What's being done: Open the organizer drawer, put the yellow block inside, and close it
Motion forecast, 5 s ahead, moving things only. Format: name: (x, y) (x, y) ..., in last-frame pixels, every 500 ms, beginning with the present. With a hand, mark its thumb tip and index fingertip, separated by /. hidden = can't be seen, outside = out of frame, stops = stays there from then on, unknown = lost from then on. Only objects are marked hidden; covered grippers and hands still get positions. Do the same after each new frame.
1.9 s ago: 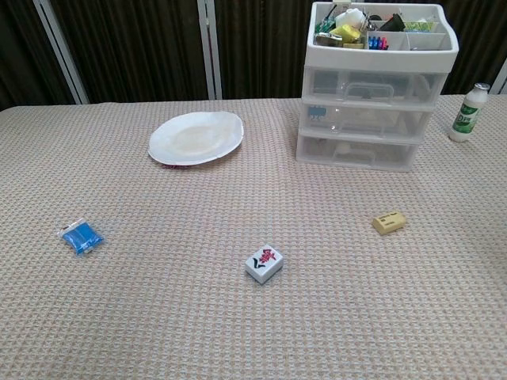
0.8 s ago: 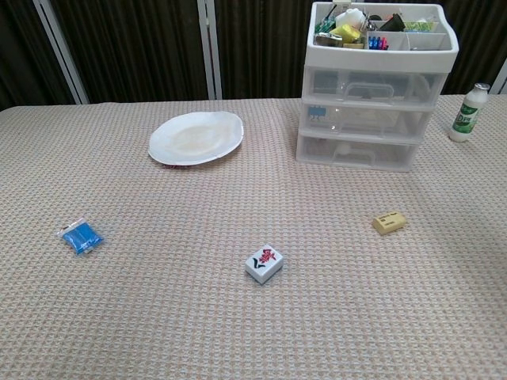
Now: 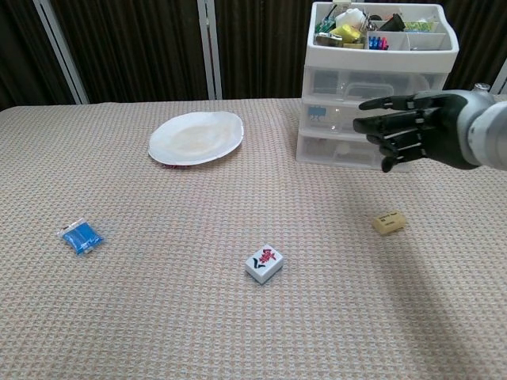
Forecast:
five-fingered robot hand: (354, 124)/(360, 107) (319, 111)/(331, 101) (334, 103)/(345, 95) (342, 98)/(354, 92) (340, 95)/(351, 91) (337, 94)/(348, 89) (339, 103)/(350, 97) (343, 108)/(355, 102) (369, 95)/(370, 77) (410, 80)/(406, 60) (416, 90)/(412, 73)

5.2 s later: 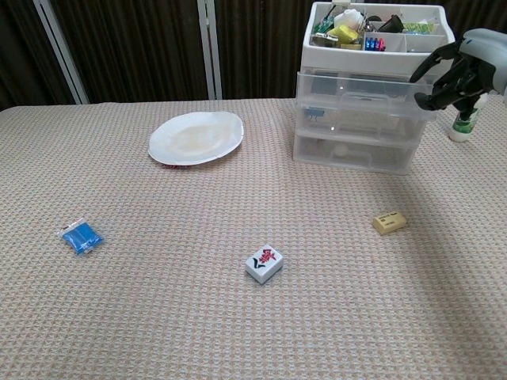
clear plastic drawer: (368, 91) (368, 97) (374, 103) (378, 113) (378, 118) stops
five-fingered robot hand: (415, 97)/(410, 82) (415, 108)/(410, 101) (432, 112)/(426, 105) (437, 119)/(430, 96) (441, 132)/(430, 89) (454, 188)/(432, 138) (443, 230)/(420, 178) (431, 236)/(410, 186) (419, 238)/(401, 194) (398, 239)/(386, 204) (391, 230)/(382, 203)

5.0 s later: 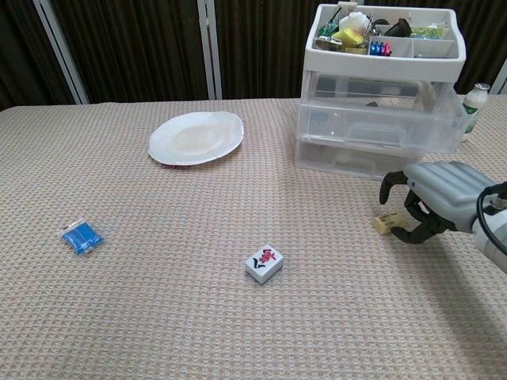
yellow block: (389, 222) (389, 222) (387, 224) (401, 218) (444, 167) (469, 96) (443, 91) (434, 116) (437, 131) stops
five-fingered robot hand: (391, 230)/(382, 203) (394, 231)/(389, 210) (392, 233)/(387, 213) (406, 228)/(401, 207) (448, 179)/(444, 155) (473, 109)/(470, 83) (443, 88)/(438, 56) (427, 85)/(419, 42) (433, 105)/(416, 55) (472, 173)/(427, 114) (482, 213)/(410, 148)

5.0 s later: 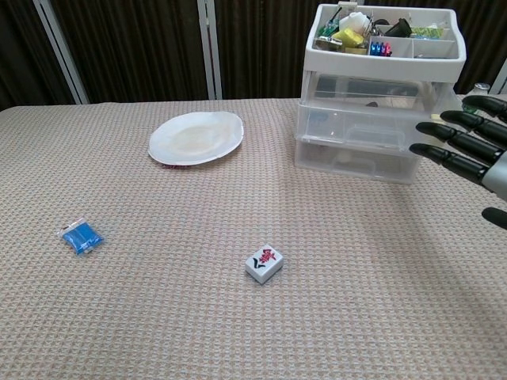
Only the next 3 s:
yellow block: (437, 131) (435, 127) (434, 118) (431, 107) hidden (428, 97) (428, 97)
clear plastic drawer: (379, 120) (377, 116) (376, 109) (374, 98) (373, 90) stops
five-fingered robot hand: (482, 213)/(410, 148) (471, 204)/(401, 149) (458, 198)/(391, 143) (448, 183)/(386, 128) (442, 171)/(386, 116) (447, 170)/(393, 110) (492, 170)/(448, 73)

